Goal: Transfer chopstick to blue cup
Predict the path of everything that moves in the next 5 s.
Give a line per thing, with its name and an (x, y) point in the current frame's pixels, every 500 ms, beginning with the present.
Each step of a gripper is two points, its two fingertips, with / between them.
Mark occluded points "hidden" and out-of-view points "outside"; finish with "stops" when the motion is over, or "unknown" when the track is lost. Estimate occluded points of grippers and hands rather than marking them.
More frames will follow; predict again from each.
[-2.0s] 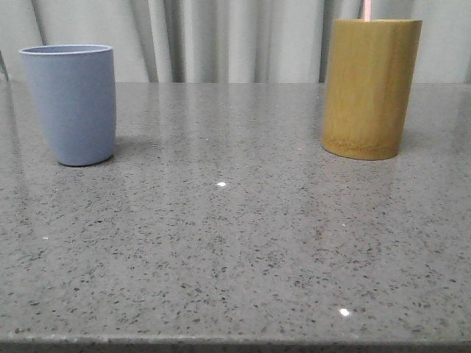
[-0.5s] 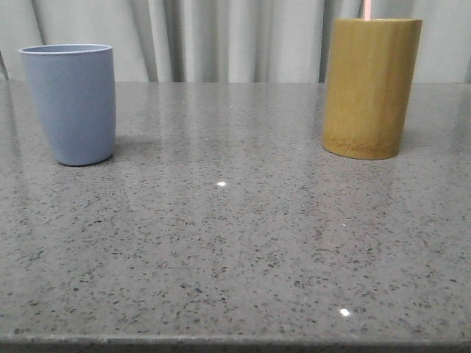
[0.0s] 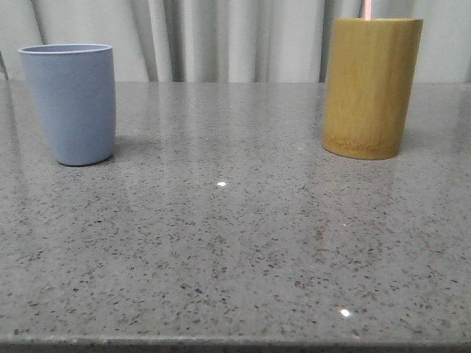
blue plastic cup: (74, 104) (74, 104) (74, 104) (74, 104) (73, 101) (73, 94) (85, 78) (183, 81) (211, 90) (213, 93) (215, 97)
black robot gripper: outside outside outside outside (5, 44)/(48, 41) (12, 55)/(37, 51) (32, 54)/(41, 50) (138, 64)/(148, 60) (169, 76)/(178, 71) outside outside

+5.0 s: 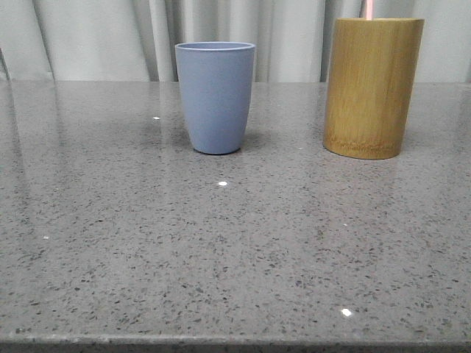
pink chopstick: (367, 18) (367, 18) (367, 18) (367, 18) (367, 18) (377, 14) (378, 10) hidden (210, 24) (212, 27) (203, 29)

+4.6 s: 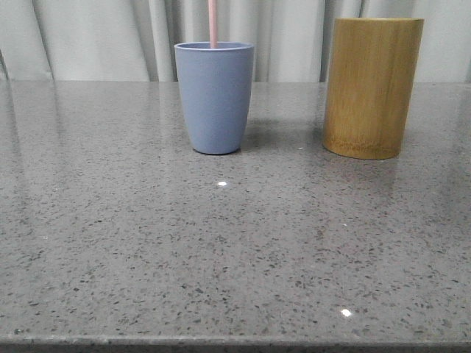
pink chopstick: (213, 28) (201, 30) (194, 31) stops

